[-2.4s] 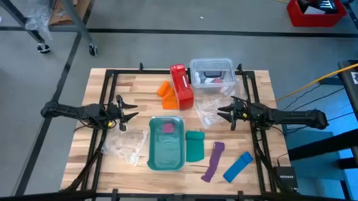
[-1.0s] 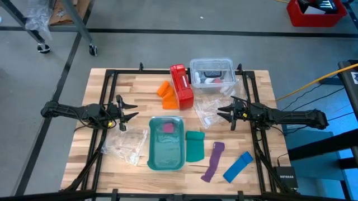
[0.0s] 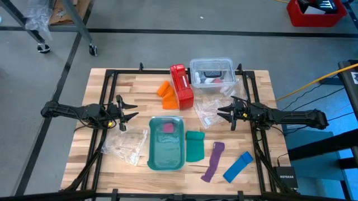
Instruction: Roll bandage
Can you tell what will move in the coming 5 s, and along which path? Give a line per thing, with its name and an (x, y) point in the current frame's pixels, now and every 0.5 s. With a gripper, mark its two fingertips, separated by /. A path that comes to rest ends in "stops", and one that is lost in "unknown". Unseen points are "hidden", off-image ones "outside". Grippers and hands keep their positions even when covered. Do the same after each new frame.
robot's left gripper: (138, 108)/(139, 113) (138, 107)/(139, 113) (136, 104)/(137, 110) (136, 94)/(138, 99) (147, 86)/(151, 90) (147, 87)/(151, 90) (150, 92)/(153, 96) (155, 92)/(157, 96) (157, 89)/(159, 93) (157, 88)/(158, 89) (158, 84)/(158, 84)
robot's right gripper: (217, 114)/(218, 109) (217, 114)/(218, 110) (217, 113)/(218, 110) (217, 113)/(218, 109) (218, 110)/(218, 106) (219, 105)/(220, 101) stops

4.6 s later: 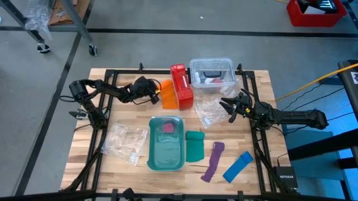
orange bandage: (168, 94) (167, 89) (157, 75) (169, 86) (182, 97) (182, 100) (183, 103) stops
robot's left gripper: (158, 88)/(158, 88) (157, 82)/(157, 82) (149, 75)/(149, 75) (155, 77)/(155, 77) (170, 91)/(170, 91) (172, 96)/(172, 96) stops
robot's right gripper: (220, 102)/(221, 99) (219, 104)/(221, 100) (221, 100)/(222, 97) (224, 100)/(225, 95) (213, 104)/(214, 98) (201, 110)/(201, 104) (197, 115)/(196, 110) (198, 122)/(197, 117) (197, 119)/(196, 114) (195, 118)/(194, 114) (193, 119)/(193, 119)

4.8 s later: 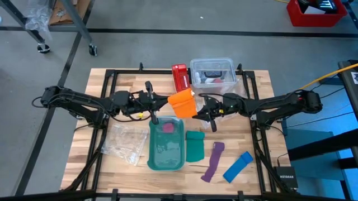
orange bandage: (183, 104) (185, 109) (186, 115) (186, 120) (187, 127) (185, 135) (180, 133) (178, 127) (179, 120) stops
robot's left gripper: (172, 99)/(172, 99) (172, 99)/(172, 99) (179, 110)/(179, 110) (180, 129)/(180, 129) (179, 136)/(179, 136) (176, 141)/(176, 141) (167, 132)/(167, 132) (169, 126)/(169, 126) (170, 120)/(170, 120) stops
robot's right gripper: (193, 117)/(193, 116) (196, 125)/(196, 125) (189, 118)/(189, 118) (187, 106)/(187, 106) (189, 108)/(189, 107) (190, 110)/(191, 102) (196, 121)/(195, 113) (194, 124)/(193, 116) (194, 124)/(193, 116) (188, 123)/(188, 119) (189, 125)/(189, 125)

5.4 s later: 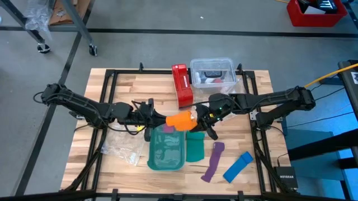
orange bandage: (181, 121) (182, 118) (181, 121) (182, 126) (184, 132) (183, 137) (185, 129) (174, 111) (146, 99) (134, 101) (137, 105)
robot's left gripper: (170, 120)/(170, 120) (170, 115)/(170, 115) (173, 119)/(173, 119) (175, 129)/(175, 129) (175, 134)/(175, 134) (173, 138)/(173, 138) (174, 136)/(174, 136) (170, 115)/(170, 115) (136, 100)/(136, 100) (126, 106)/(126, 106) (135, 112)/(135, 112)
robot's right gripper: (191, 132)/(191, 131) (191, 135)/(191, 135) (184, 125)/(184, 125) (183, 121)/(183, 121) (183, 121)/(183, 118) (189, 129)/(186, 120) (199, 130)/(195, 122) (203, 130)/(200, 122) stops

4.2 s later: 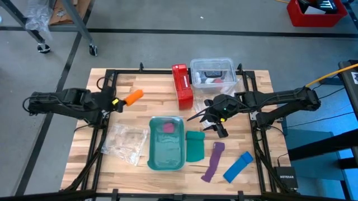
orange bandage: (133, 98) (135, 103) (138, 107) (140, 112) (141, 114) stops
robot's left gripper: (127, 102)/(127, 102) (130, 109)/(130, 109) (135, 114)/(135, 114) (134, 116)/(135, 116) (133, 119)/(136, 120) (133, 125)/(136, 126) (140, 123)/(142, 123) (148, 116)/(149, 117) stops
robot's right gripper: (203, 130)/(201, 122) (203, 130)/(200, 122) (203, 130)/(200, 122) (203, 130)/(200, 122) (203, 130)/(200, 122) (202, 127)/(200, 120) (212, 114)/(212, 107) (222, 98)/(225, 91) (225, 97)/(231, 92) (225, 98)/(231, 95) (223, 99)/(229, 97)

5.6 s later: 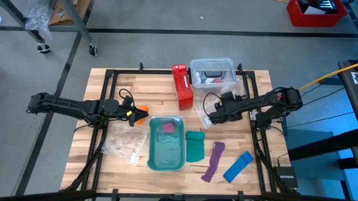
clear zip bag: (220, 98) (220, 98) (220, 97) (218, 95) (215, 95) (197, 111) (177, 121) (171, 115) stops
robot's left gripper: (148, 113)/(149, 115) (148, 113)/(149, 115) (148, 113)/(149, 115) (148, 113)/(149, 115) (152, 114)/(153, 116) (155, 112)/(154, 115) (156, 112)/(156, 119) (155, 109)/(155, 117) (155, 104)/(155, 112) (156, 103)/(156, 110) (155, 100)/(156, 108)
robot's right gripper: (230, 97)/(236, 95) (234, 97)/(234, 97) (237, 97)/(237, 97) (234, 95)/(234, 95) (228, 96)/(228, 96) (211, 109)/(211, 109) (198, 116)/(198, 116) (186, 103)/(186, 103) (185, 108)/(185, 108) stops

